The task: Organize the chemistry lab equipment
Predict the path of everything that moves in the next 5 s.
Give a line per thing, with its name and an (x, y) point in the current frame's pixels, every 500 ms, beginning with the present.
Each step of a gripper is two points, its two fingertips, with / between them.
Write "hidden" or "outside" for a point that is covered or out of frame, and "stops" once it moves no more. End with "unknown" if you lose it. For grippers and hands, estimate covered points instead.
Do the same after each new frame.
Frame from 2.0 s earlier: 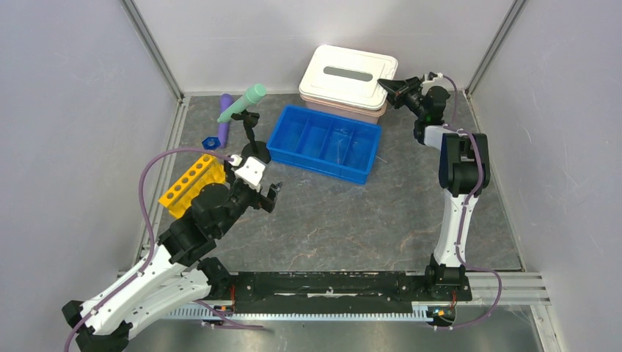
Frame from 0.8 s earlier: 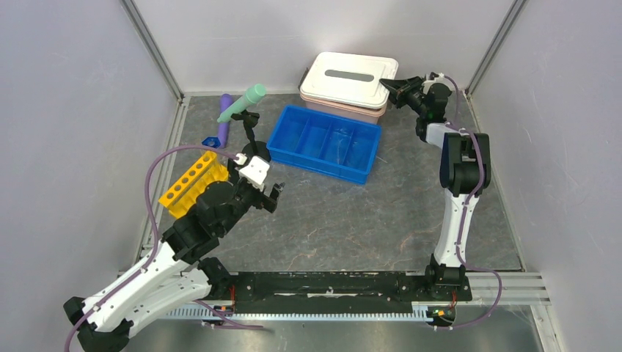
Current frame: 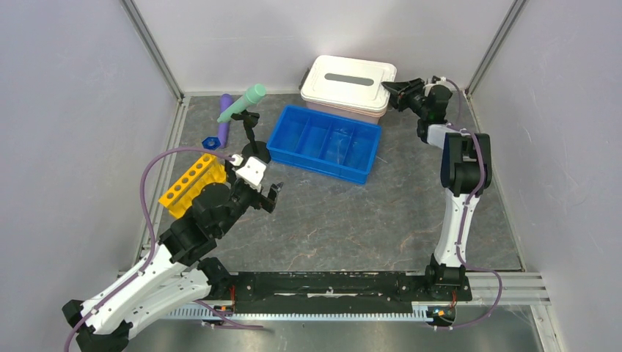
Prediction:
robot's left gripper: (254, 164)/(281, 181) (254, 160)/(282, 174) (298, 120)/(327, 133) (328, 105)/(350, 109) (339, 104)/(359, 107) (343, 117)/(360, 121) (351, 98)/(368, 103) (347, 95)/(365, 98) stops
robot's right gripper: (384, 84)/(384, 89) (396, 81)/(397, 88) (405, 84)/(416, 93) (399, 86)/(411, 94) (387, 90)/(399, 97) (384, 94)/(397, 101) (383, 92)/(395, 99) (379, 92)/(391, 99) (380, 89)/(390, 93) stops

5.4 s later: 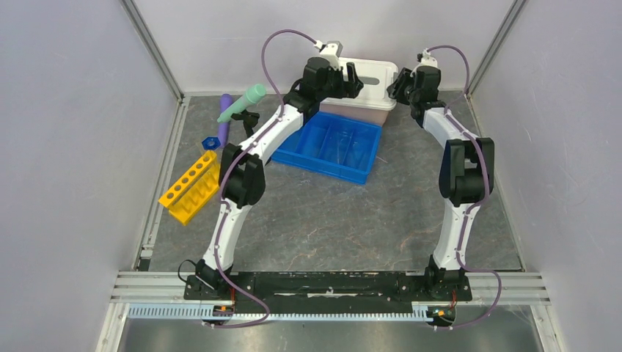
white lid: (356, 83) (366, 83) (374, 84) (376, 85) stops
pink storage bin: (353, 97) (363, 99) (370, 99) (372, 100) stops
robot's left gripper: (342, 83)/(361, 84) (328, 85)/(348, 85) (323, 87)/(344, 85) (324, 86)/(345, 84) (325, 90)/(345, 88) (326, 91)/(342, 86) (330, 90)/(343, 86) (332, 89)/(345, 87) stops
robot's right gripper: (392, 89)/(401, 92) (407, 90)/(415, 93) (412, 91)/(420, 94) stops

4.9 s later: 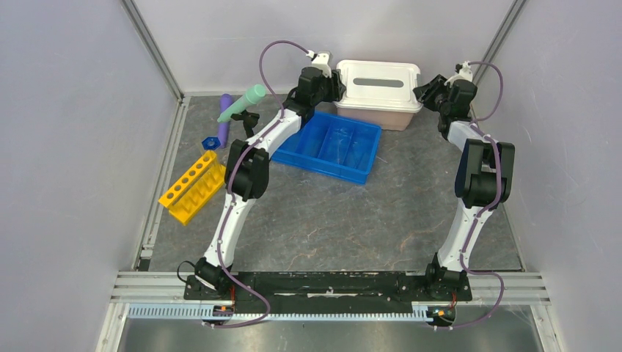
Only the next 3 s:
white lid: (379, 86) (379, 86) (376, 86) (370, 86) (364, 86) (359, 87) (358, 87)
pink storage bin: (376, 101) (376, 101) (373, 101) (367, 101) (361, 102) (356, 102) (355, 102)
robot's left gripper: (336, 88)/(347, 89) (332, 88)/(347, 90) (334, 87)/(353, 90) (357, 91)/(376, 97) (363, 92)/(385, 100) (331, 90)/(356, 99) (286, 136)/(312, 149)
robot's right gripper: (415, 90)/(422, 94) (415, 90)/(422, 94) (415, 90)/(420, 94) (398, 91)/(403, 96) (403, 96)/(417, 109) (420, 107)/(446, 111) (401, 165)/(426, 161)

